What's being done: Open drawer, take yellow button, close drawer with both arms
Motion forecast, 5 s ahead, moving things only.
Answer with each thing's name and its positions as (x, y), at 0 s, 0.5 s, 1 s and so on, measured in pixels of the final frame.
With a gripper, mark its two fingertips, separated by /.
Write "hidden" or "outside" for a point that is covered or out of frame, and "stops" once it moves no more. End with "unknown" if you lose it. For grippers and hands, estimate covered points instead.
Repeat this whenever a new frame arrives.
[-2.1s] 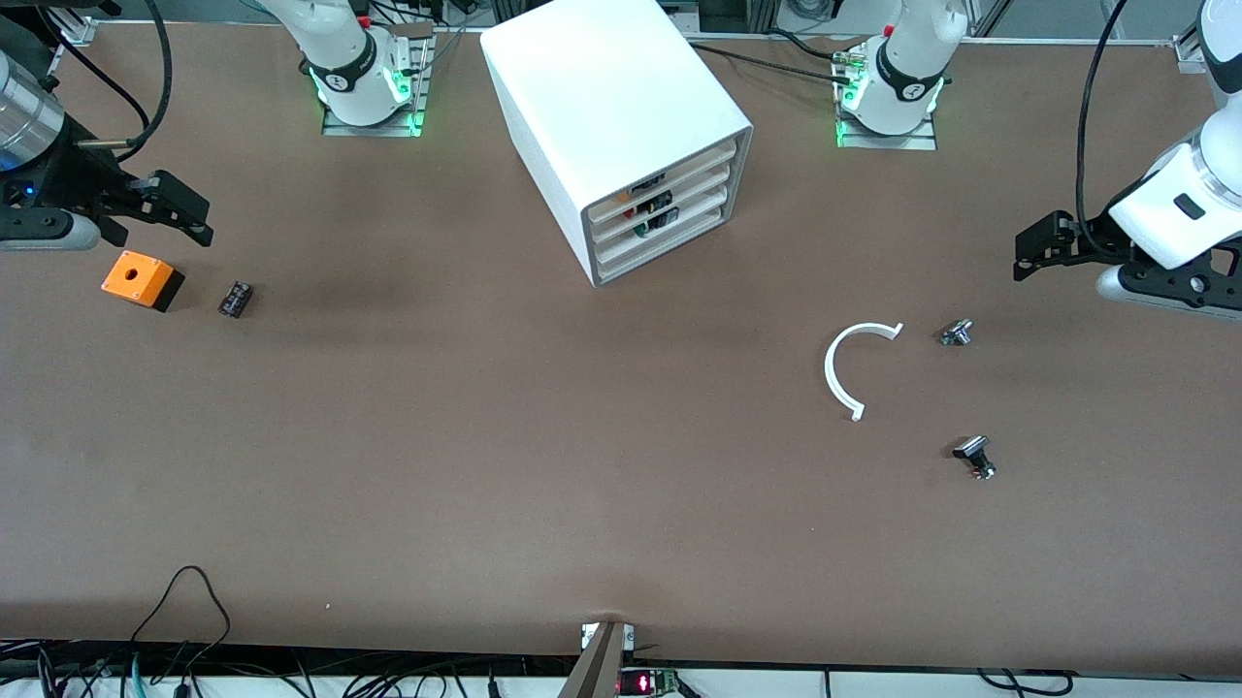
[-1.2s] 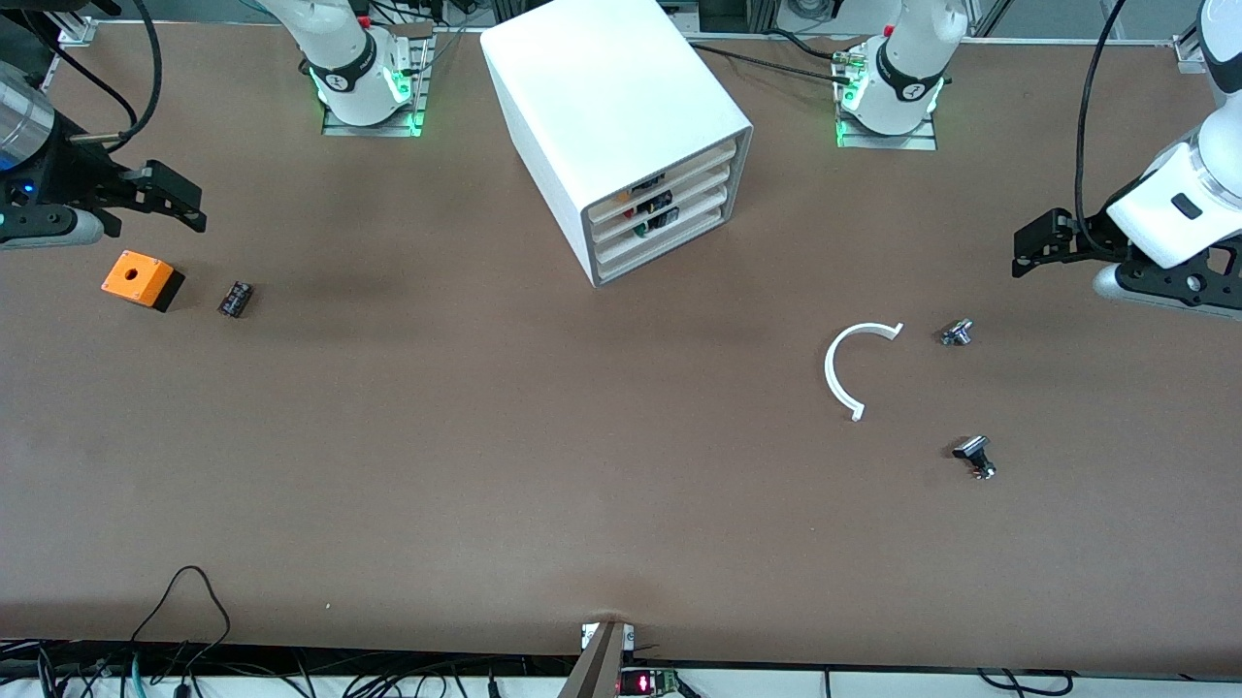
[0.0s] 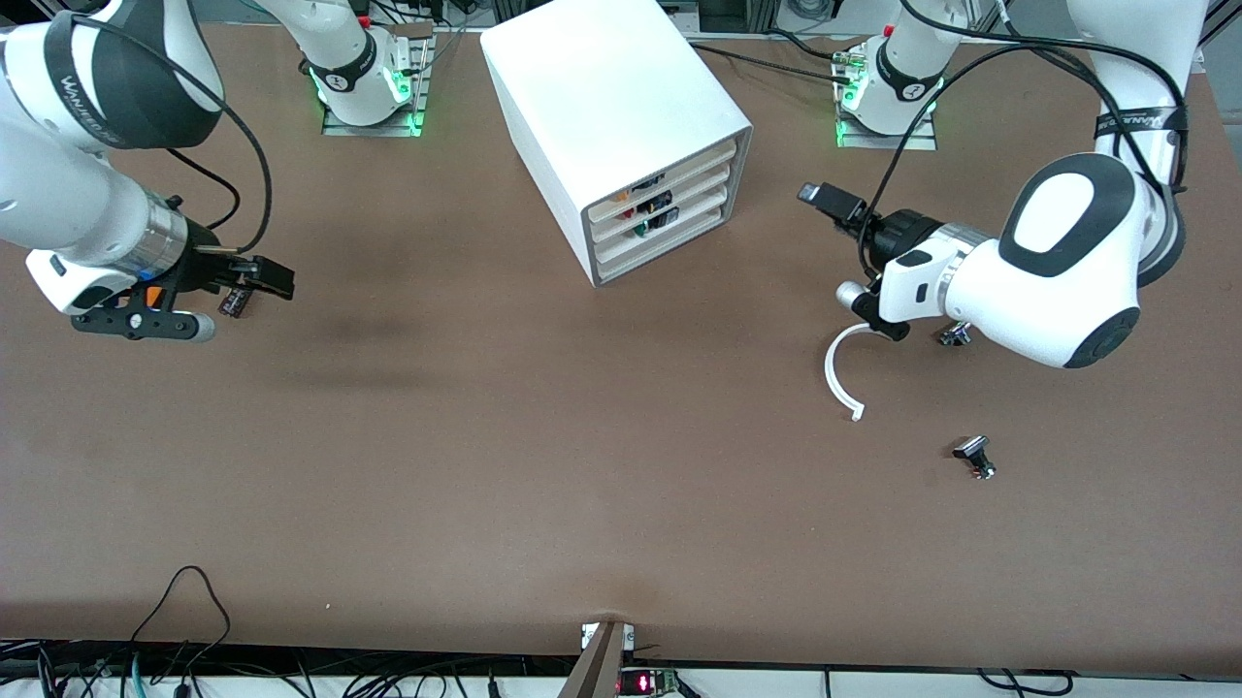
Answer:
white drawer: (631, 124) (631, 124) (631, 124) (631, 124) (631, 124) (631, 124) (631, 124) (660, 178) (676, 210) (682, 217) (685, 219)
yellow button with black body: (642, 186) (642, 186) (642, 186) (642, 186) (642, 186) (642, 186) (642, 186) (671, 229) (688, 264) (694, 272) (697, 275)
robot's left gripper: (802, 191)/(836, 220) (718, 215)/(744, 252) (688, 191)/(707, 222) (681, 175)/(695, 201) (681, 166)/(692, 190) (684, 170)/(692, 192) (685, 173)/(686, 180) (717, 220)/(719, 227) (732, 266)/(734, 273) (759, 268)/(770, 305) (819, 260)/(847, 301)
robot's right gripper: (219, 286)/(286, 292) (279, 286)/(341, 295) (321, 295)/(381, 306) (375, 289)/(433, 305) (402, 292)/(460, 308) (407, 294)/(464, 311) (408, 295)/(465, 311) (409, 294)/(466, 311) (477, 292)/(530, 317) (548, 287)/(596, 319) (623, 262)/(658, 306)

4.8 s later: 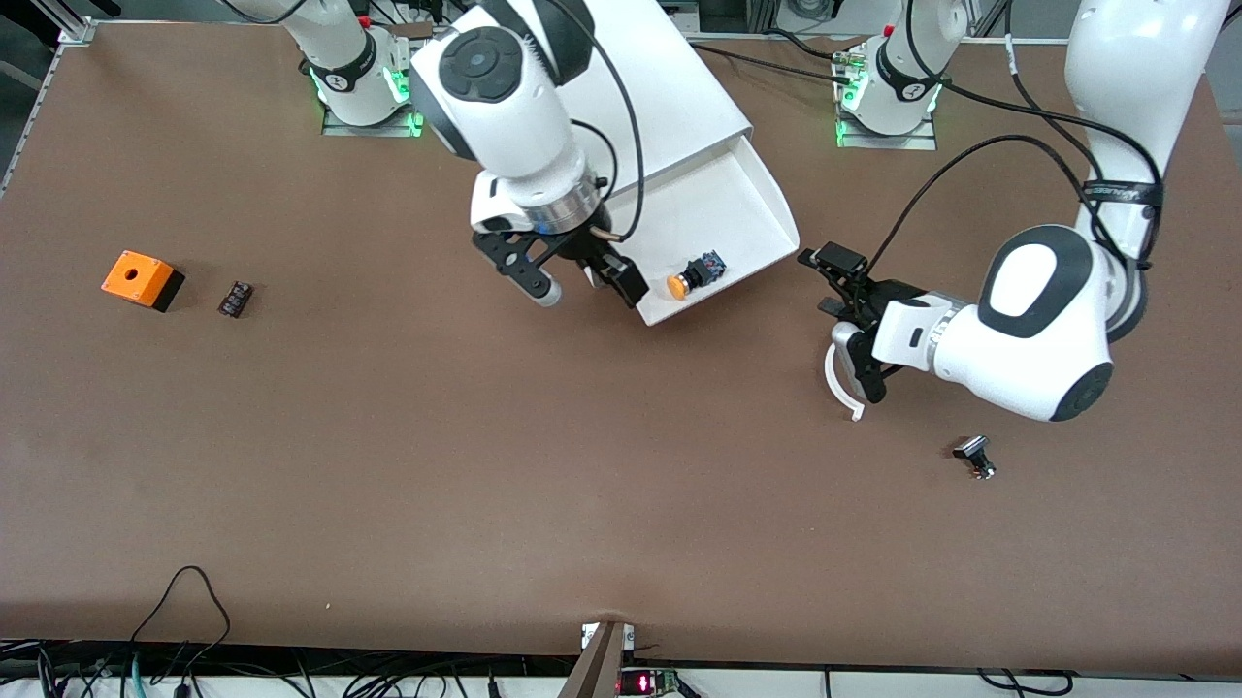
white drawer: (685, 219) (685, 219) (685, 219) (685, 219) (685, 219) (685, 219) (685, 219) (684, 218) (683, 216) (681, 214) (668, 189)
yellow button with black body: (697, 275) (697, 275) (697, 275) (692, 274) (687, 272) (615, 298) (495, 344) (419, 361) (356, 368) (293, 376) (289, 382)
robot's left gripper: (800, 257)/(819, 301) (856, 271)/(898, 310) (940, 292)/(1004, 329) (959, 322)/(1025, 352) (944, 327)/(1012, 344) (902, 332)/(965, 329) (862, 347)/(921, 341) (798, 353)/(852, 335) (739, 331)/(791, 311) (708, 306)/(758, 285) (691, 269)/(742, 251)
robot's right gripper: (587, 266)/(631, 303) (659, 266)/(690, 311) (681, 253)/(710, 298) (692, 262)/(706, 282) (688, 258)/(702, 278) (651, 265)/(669, 286) (506, 312)/(532, 324) (384, 355)/(411, 361) (306, 370)/(331, 371) (262, 367)/(283, 366) (276, 372)/(298, 371)

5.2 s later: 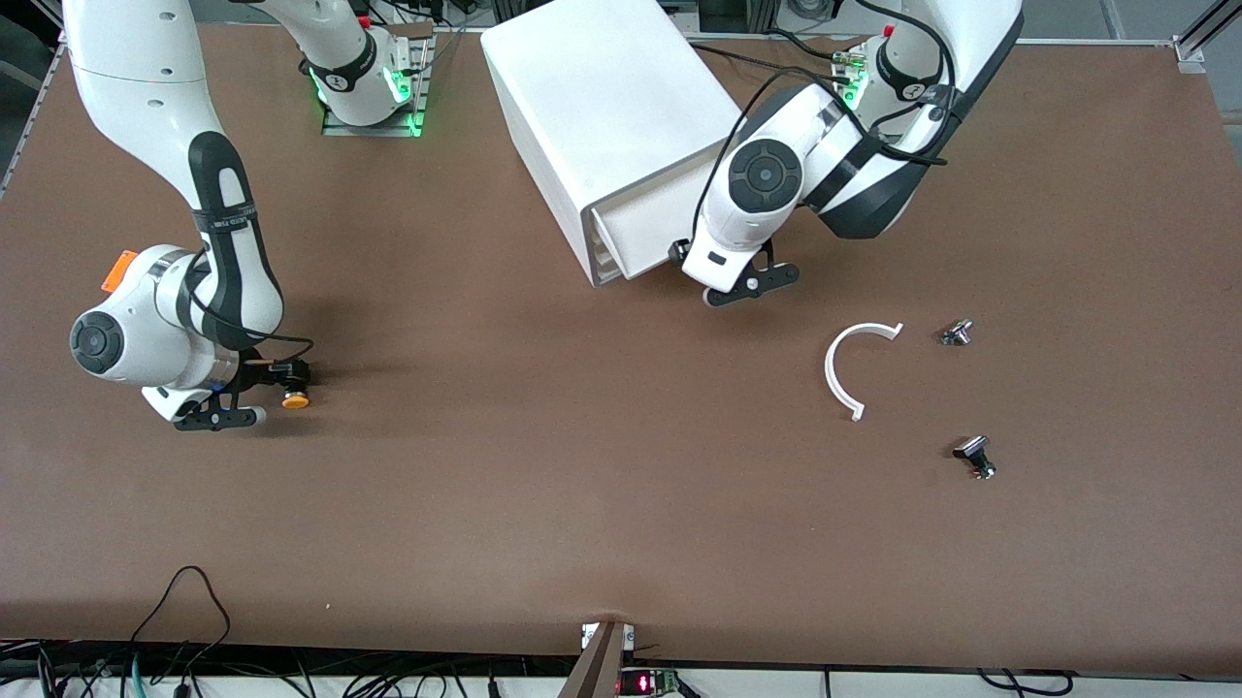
white drawer: (662, 178) (651, 160) (642, 147) (640, 143) (638, 139) (637, 136) (634, 132) stops
robot's left gripper: (687, 259)/(739, 243) (674, 246)/(726, 231) (662, 233)/(715, 221) (658, 229)/(711, 216) (659, 224)/(712, 209) (656, 220)/(709, 205) (653, 214)/(704, 198) (651, 211)/(703, 196) (648, 206)/(699, 191) (646, 205)/(697, 189) (659, 212)/(711, 195)
robot's right gripper: (270, 377)/(303, 375) (245, 388)/(295, 384) (179, 360)/(240, 346) (145, 295)/(210, 285) (167, 227)/(238, 228) (143, 226)/(214, 230) (145, 257)/(215, 262) (131, 259)/(202, 265) (128, 260)/(203, 265) (87, 254)/(167, 260) (88, 249)/(168, 255)

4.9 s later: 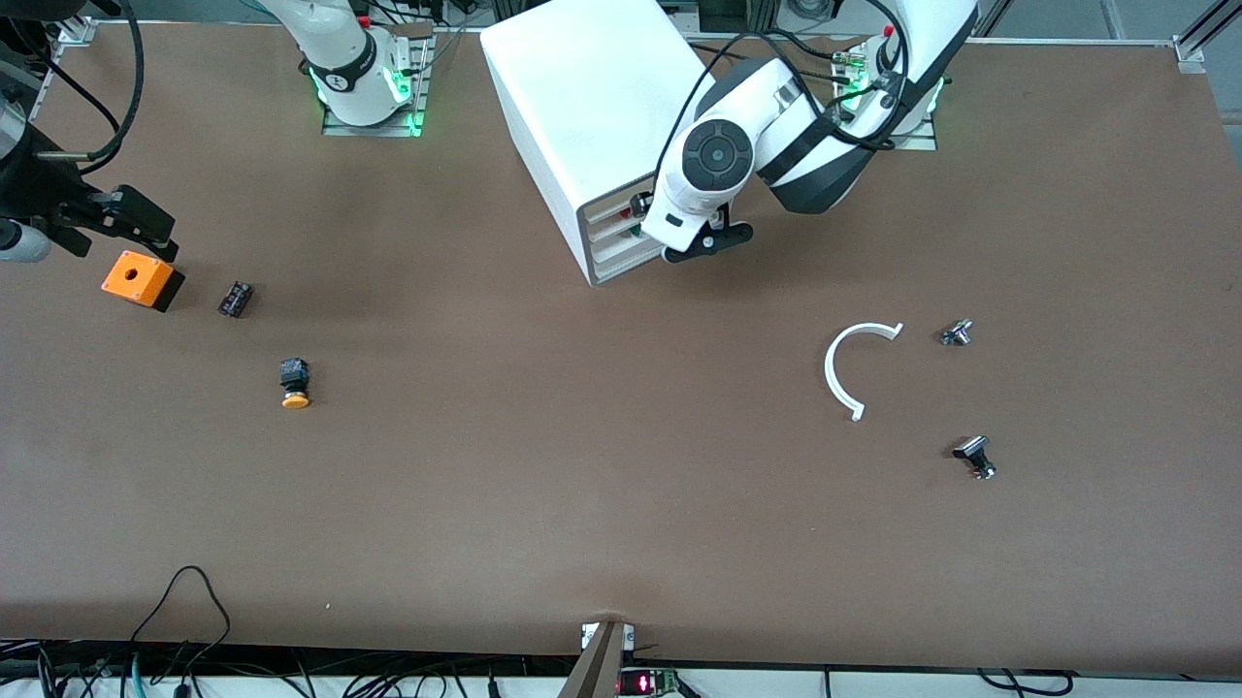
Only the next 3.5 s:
robot's left gripper: (650, 207)/(701, 190) (716, 234)/(776, 219) (829, 284)/(900, 285) (966, 314)/(1043, 327) (1022, 289)/(1105, 300) (1033, 254)/(1114, 262) stops

